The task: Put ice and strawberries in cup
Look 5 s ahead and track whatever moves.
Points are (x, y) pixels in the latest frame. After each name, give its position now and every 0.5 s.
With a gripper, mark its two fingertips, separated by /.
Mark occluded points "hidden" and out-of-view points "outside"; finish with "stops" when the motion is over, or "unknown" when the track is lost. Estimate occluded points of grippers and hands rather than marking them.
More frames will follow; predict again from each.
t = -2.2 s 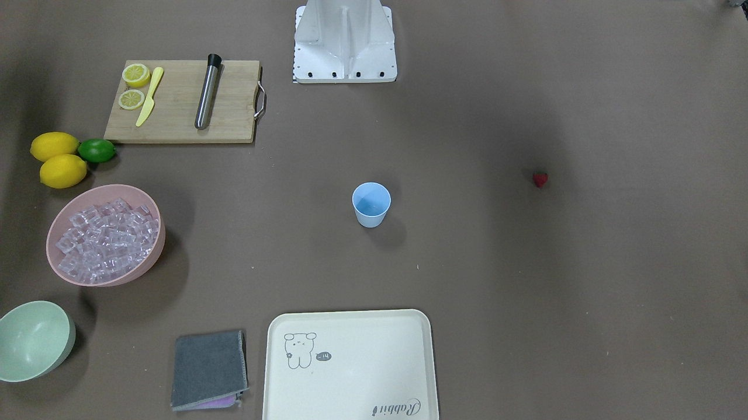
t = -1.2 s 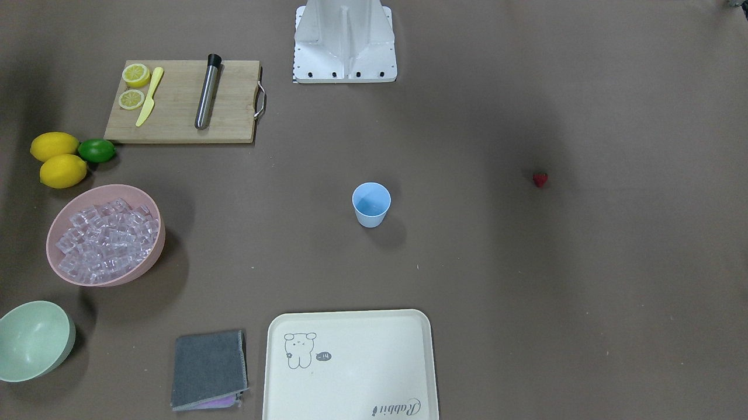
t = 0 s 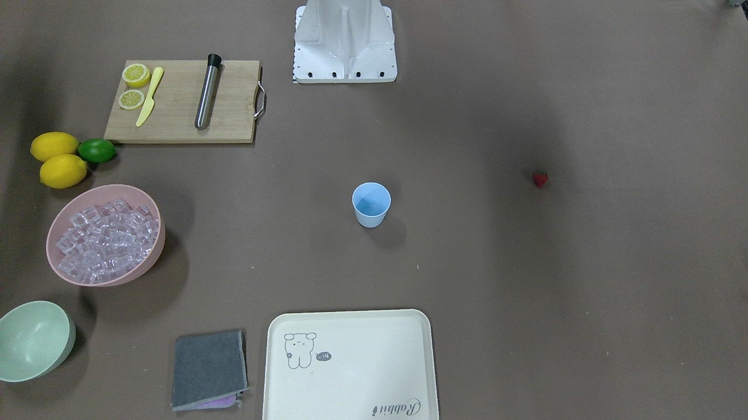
left gripper: outside outside outside outside outside outside outside outside (34, 199)/(6, 223) (74, 213)/(33, 237) (115, 228)/(60, 251)

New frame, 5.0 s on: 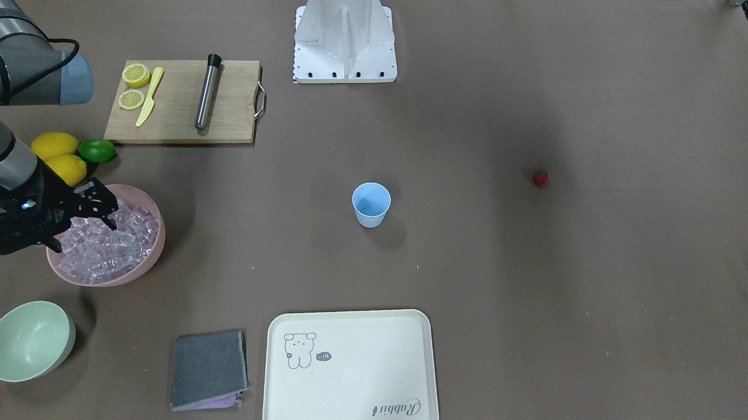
clear ice cube: (126, 249) (126, 249) (126, 249) hidden hidden hidden (130, 248) (122, 240) (128, 228) (176, 212) (265, 195)
left gripper: (115, 228)/(60, 251) (131, 231)/(86, 249) (142, 235)/(104, 248) (144, 238)/(108, 251) (146, 241)/(112, 254) (145, 245)/(117, 255) (136, 246)/(122, 251) (127, 238)/(114, 243) (136, 226)/(119, 232) (187, 210)/(166, 216) (275, 193)/(256, 199)

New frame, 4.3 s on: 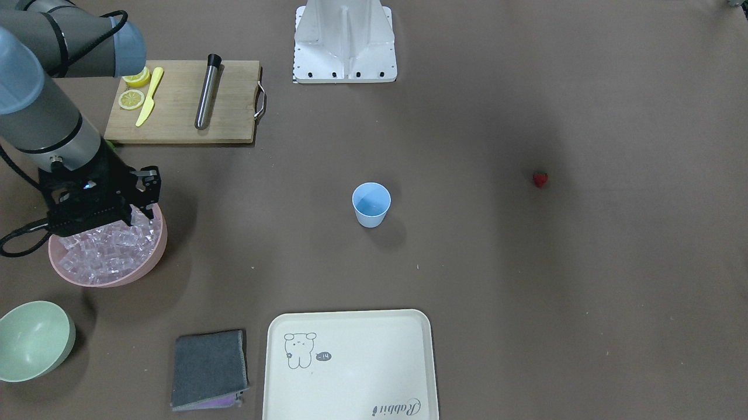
clear ice cube: (140, 218) (230, 202) (319, 185) (365, 184) (367, 199) (369, 209) stops
left gripper: (152, 217)/(130, 223) (240, 200)/(220, 206) (328, 183)/(310, 188) (376, 177)/(355, 182) (384, 182)/(354, 188) (365, 189)/(328, 195) (275, 203)/(236, 208) (185, 216)/(143, 220) (129, 236)/(105, 232) (87, 256)/(83, 244) (84, 265)/(84, 254)

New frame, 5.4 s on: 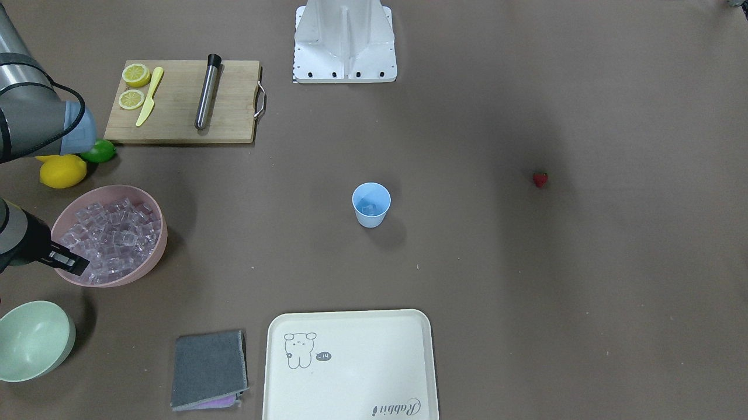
clear ice cube: (95, 272) (95, 272) (95, 272) (91, 272) (83, 271) (75, 271) (73, 257) (77, 242) (171, 215) (265, 188) (337, 172)
left gripper: (82, 273)/(84, 262) (85, 274)/(89, 264) (88, 276)/(94, 265) (86, 276)/(93, 266) (79, 276)/(86, 265) (71, 275)/(79, 265) (69, 261)/(78, 251) (74, 247)/(82, 236) (172, 216)/(172, 212) (269, 186)/(261, 188) (343, 167)/(330, 174)

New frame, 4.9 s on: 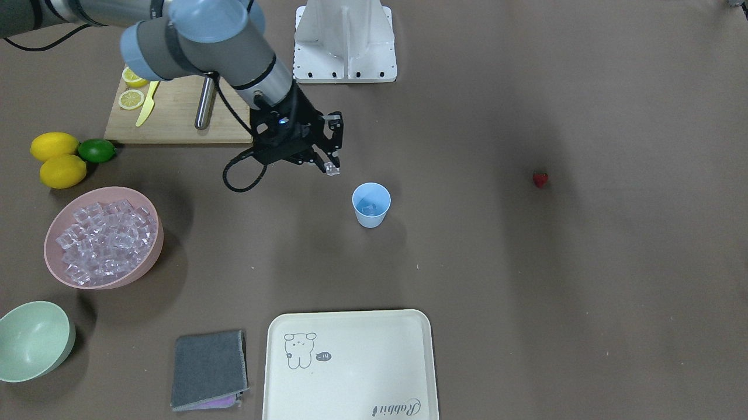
clear ice cube: (332, 169) (349, 179) (365, 189) (368, 205) stops
left gripper: (338, 165)/(325, 171) (355, 175)/(342, 181) (372, 184)/(357, 190) (386, 184)/(353, 193) (293, 207)/(262, 210) (194, 231)/(166, 228) (96, 254)/(71, 246) (103, 251)/(71, 247) (124, 244)/(83, 246) (141, 238)/(94, 245) (137, 242)/(97, 247)

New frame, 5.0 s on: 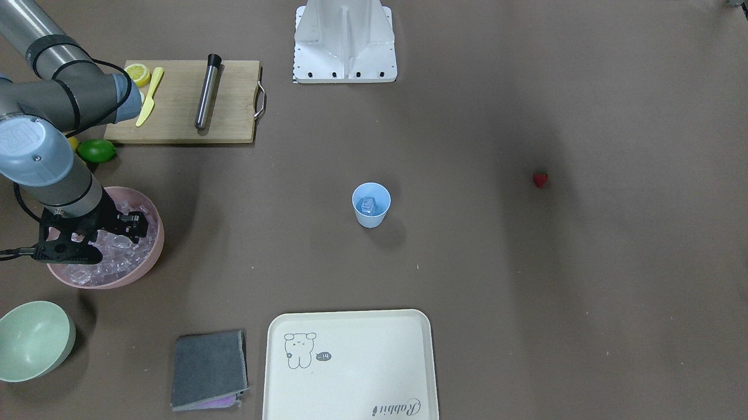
clear ice cube: (124, 240) (119, 241) (130, 230) (144, 218) (188, 208) (281, 202) (359, 198) (364, 200) (369, 202) stops
left gripper: (137, 241)/(97, 247) (128, 243)/(106, 244) (142, 231)/(119, 233) (158, 218)/(131, 220) (204, 208)/(176, 210) (295, 201)/(269, 205) (372, 196)/(346, 200) (378, 193)/(346, 198) (384, 190)/(347, 196) (349, 193)/(305, 200) (250, 205)/(201, 212)

